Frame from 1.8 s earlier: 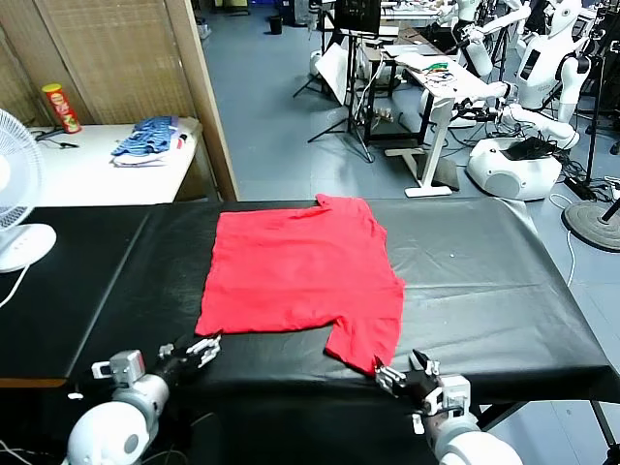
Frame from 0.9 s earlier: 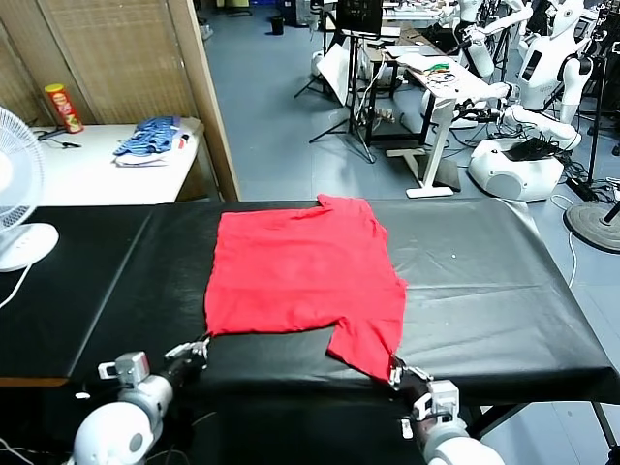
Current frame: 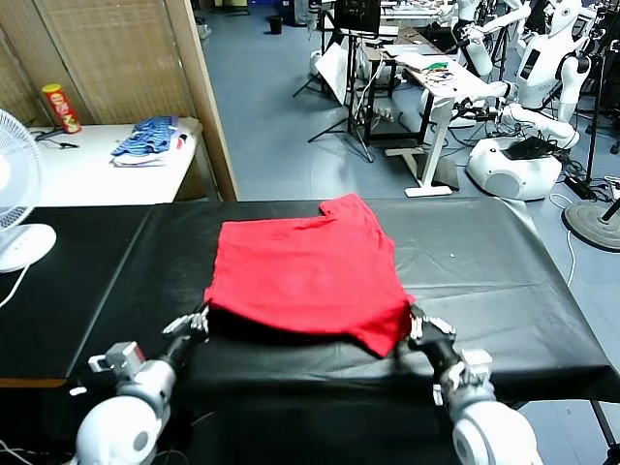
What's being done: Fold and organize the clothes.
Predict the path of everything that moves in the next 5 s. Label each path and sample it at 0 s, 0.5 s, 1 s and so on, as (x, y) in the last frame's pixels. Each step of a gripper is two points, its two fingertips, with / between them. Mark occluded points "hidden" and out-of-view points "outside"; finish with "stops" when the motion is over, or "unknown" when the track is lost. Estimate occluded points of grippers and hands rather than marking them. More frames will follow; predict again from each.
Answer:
red T-shirt: (310, 276) (304, 261) (303, 258) (303, 258) (303, 260) (305, 272) (307, 294) (306, 299) stops
robot's left gripper: (210, 294)/(213, 294) (206, 280)/(208, 280) (197, 280)/(213, 277) (196, 307)/(228, 302) (211, 308)/(214, 308) (204, 327)/(207, 327) (195, 352)/(199, 352) (171, 357)/(207, 360) (162, 270)/(198, 268) (191, 248)/(222, 245) (208, 255)/(237, 251)
robot's right gripper: (397, 285)/(394, 285) (387, 263)/(384, 264) (403, 274)/(378, 280) (409, 297)/(379, 307) (395, 306)/(392, 307) (410, 326)/(407, 326) (407, 362)/(403, 363) (437, 339)/(399, 350) (431, 240)/(396, 245) (397, 226)/(367, 231) (382, 234)/(354, 237)

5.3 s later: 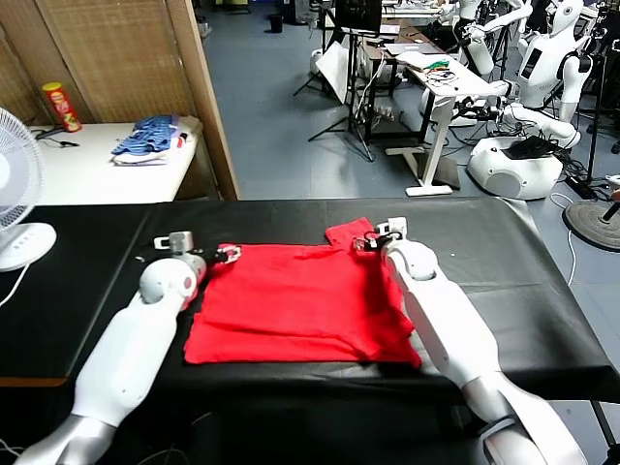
red T-shirt: (306, 299) (303, 298) (301, 299) (299, 309) (298, 319) stops
robot's left gripper: (217, 249)/(244, 246) (229, 243)/(232, 243) (213, 241)/(216, 241) (202, 281)/(205, 282) (200, 305)/(203, 306) (195, 309)/(209, 311) (190, 281)/(223, 280) (208, 292)/(216, 291) (203, 284)/(207, 284) (176, 286)/(208, 281) (176, 309)/(209, 303)
robot's right gripper: (380, 234)/(355, 236) (367, 229)/(365, 229) (381, 231)/(378, 231) (385, 274)/(383, 274) (381, 291)/(379, 292) (402, 290)/(374, 299) (402, 260)/(369, 268) (380, 273)/(361, 277) (373, 277)/(369, 278) (401, 274)/(368, 280) (399, 271)/(364, 278)

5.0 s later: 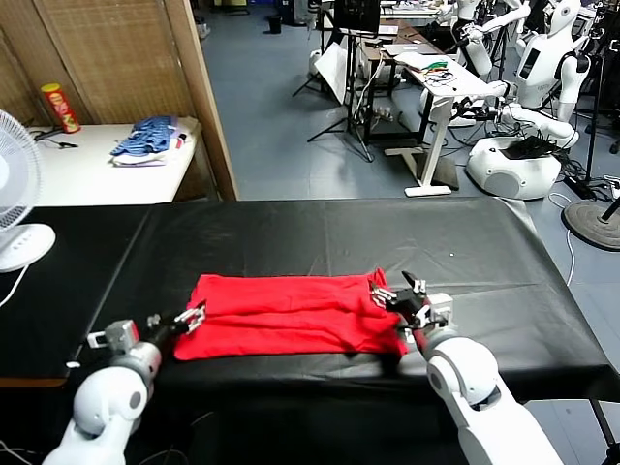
red T-shirt: (294, 316) (291, 315) (255, 312) (221, 307) (248, 305) (261, 307) (262, 308) (262, 308) (262, 308) (262, 308) (246, 306)
robot's left gripper: (176, 309)/(209, 303) (192, 321)/(209, 318) (158, 310)/(162, 310) (142, 292)/(146, 292) (262, 293)/(265, 293) (283, 292)/(286, 292) (273, 283)/(301, 278) (204, 303)/(236, 295) (198, 313)/(224, 299) (206, 317)/(228, 303) (214, 306)/(217, 304)
robot's right gripper: (399, 271)/(364, 278) (395, 267)/(360, 274) (395, 265)/(360, 272) (396, 273)/(360, 281) (406, 282)/(370, 289) (396, 286)/(360, 293) (366, 280)/(332, 290) (330, 276)/(300, 295) (332, 263)/(299, 278) (344, 250)/(309, 263) (358, 252)/(322, 263)

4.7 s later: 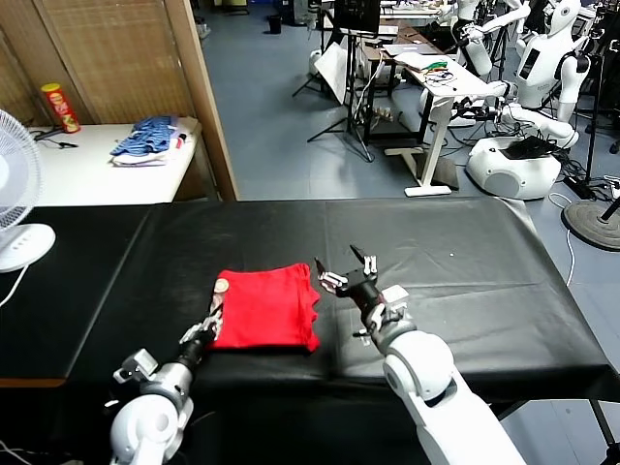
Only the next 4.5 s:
red T-shirt: (263, 308) (235, 305) (189, 292) (169, 294) (206, 313) (212, 315) (244, 307) (276, 299) stops
robot's left gripper: (215, 314)/(227, 306) (195, 302)/(198, 301) (103, 267)/(107, 268) (177, 276)/(181, 277) (282, 308)/(310, 318) (229, 275)/(269, 291) (205, 274)/(246, 286) (182, 292)/(222, 296) (169, 325)/(211, 326) (158, 365)/(202, 366)
robot's right gripper: (346, 248)/(311, 261) (374, 262)/(338, 273) (385, 279)/(348, 289) (387, 286)/(350, 296) (365, 303)/(332, 313) (289, 311)/(258, 321) (274, 298)/(270, 301) (361, 272)/(335, 290) (411, 321)/(370, 333) (447, 383)/(399, 388)

